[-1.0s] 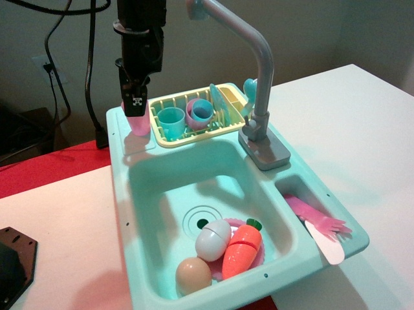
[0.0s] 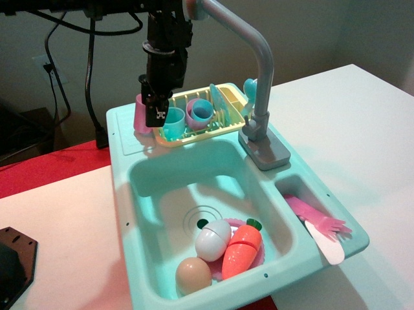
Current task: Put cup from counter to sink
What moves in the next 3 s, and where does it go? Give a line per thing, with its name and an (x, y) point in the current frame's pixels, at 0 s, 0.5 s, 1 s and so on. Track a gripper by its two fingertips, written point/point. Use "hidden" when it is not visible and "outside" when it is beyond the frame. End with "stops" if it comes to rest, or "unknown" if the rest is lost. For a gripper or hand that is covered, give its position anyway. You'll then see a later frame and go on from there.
pink plastic cup: (144, 114) (149, 114) (160, 107) (199, 118) (224, 155) (212, 170) (196, 180)
black robot gripper: (155, 127)/(149, 106) (154, 126)/(151, 110) (163, 119)/(160, 103) (204, 130)/(199, 114) (230, 169)/(225, 154) (216, 180)/(213, 165) (200, 182)/(197, 168)

